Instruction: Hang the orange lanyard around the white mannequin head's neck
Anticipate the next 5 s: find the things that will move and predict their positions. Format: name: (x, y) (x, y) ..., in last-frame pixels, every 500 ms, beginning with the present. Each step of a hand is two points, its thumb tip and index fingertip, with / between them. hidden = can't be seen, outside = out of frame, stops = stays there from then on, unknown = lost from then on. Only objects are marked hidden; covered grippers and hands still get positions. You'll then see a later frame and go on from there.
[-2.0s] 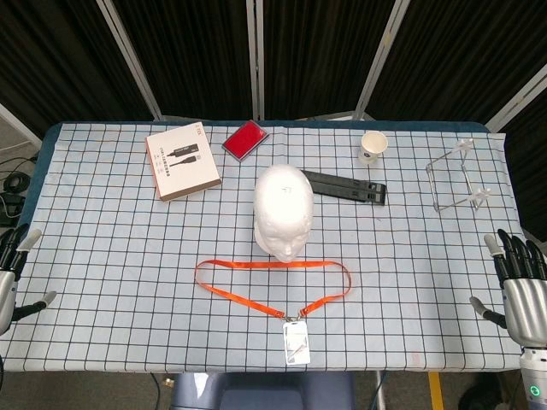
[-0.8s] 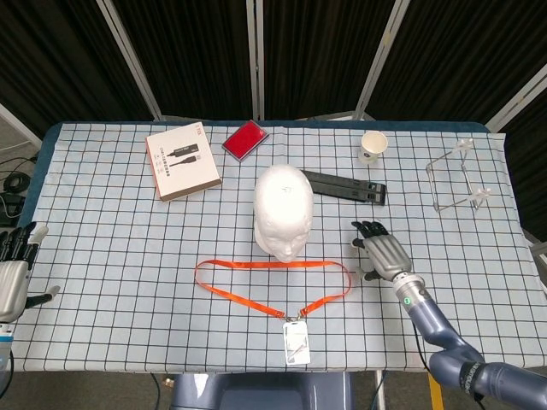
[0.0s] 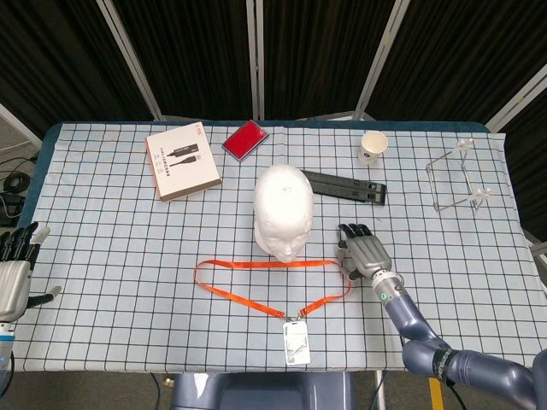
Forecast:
left robot hand: (60, 288)/(48, 229) (58, 288)/(46, 228) (58, 288)/(46, 228) (57, 287)/(44, 227) (71, 283)/(63, 225) (143, 268)/(148, 236) (191, 268)/(199, 245) (206, 264)/(213, 252) (209, 264)/(215, 257) (211, 265)/(216, 260) (212, 268)/(215, 265)
right robot hand: (344, 264)/(339, 257) (337, 272)/(334, 261) (330, 268)/(327, 255) (330, 264)/(326, 255) (333, 266)/(330, 260) (334, 269)/(331, 264) (335, 271)/(332, 265) stops

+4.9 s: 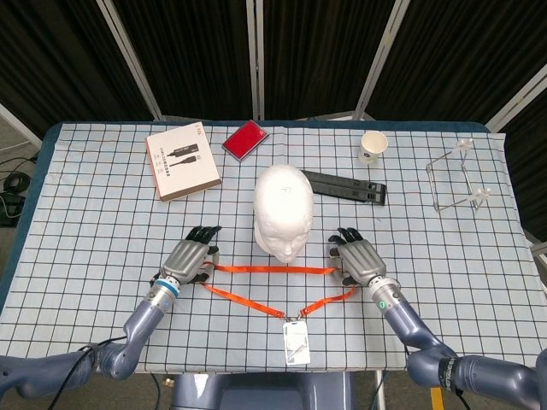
orange lanyard with badge: (279, 306) (279, 307) (275, 304) (271, 291) (268, 254) (265, 229) (267, 211) (272, 208) (278, 216) (281, 231) (281, 231)
left robot hand: (212, 267)/(215, 264) (211, 270)/(214, 267) (193, 266)/(196, 263) (197, 256)/(201, 253) (192, 231)/(197, 226) (180, 194)/(184, 189) (185, 176)/(189, 168) (194, 179)/(195, 152) (198, 183)/(196, 137) (182, 193)/(175, 134) (122, 226)/(110, 165)
right robot hand: (336, 272)/(334, 267) (336, 273)/(333, 269) (341, 272)/(338, 268) (330, 263)/(327, 259) (327, 242)/(326, 237) (337, 208)/(336, 203) (343, 182)/(341, 176) (344, 173)/(343, 162) (345, 170)/(347, 138) (361, 175)/(361, 125) (401, 204)/(384, 181)

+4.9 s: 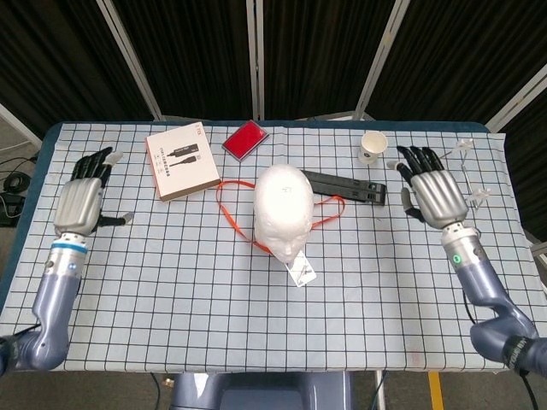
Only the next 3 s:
orange lanyard with badge: (281, 231) (281, 231) (281, 231) (281, 231) (281, 236) (283, 249) (285, 266)
left robot hand: (132, 214)/(121, 154) (83, 271)/(70, 211) (79, 269)/(66, 208) (79, 268)/(66, 208) (81, 269)/(69, 209) (84, 271)/(72, 211) (84, 272)/(73, 212)
right robot hand: (404, 190)/(388, 165) (389, 260)/(366, 245) (327, 281)/(307, 270) (320, 288)/(298, 276) (321, 302)/(299, 292) (322, 323)/(299, 315) (325, 348)/(301, 341)

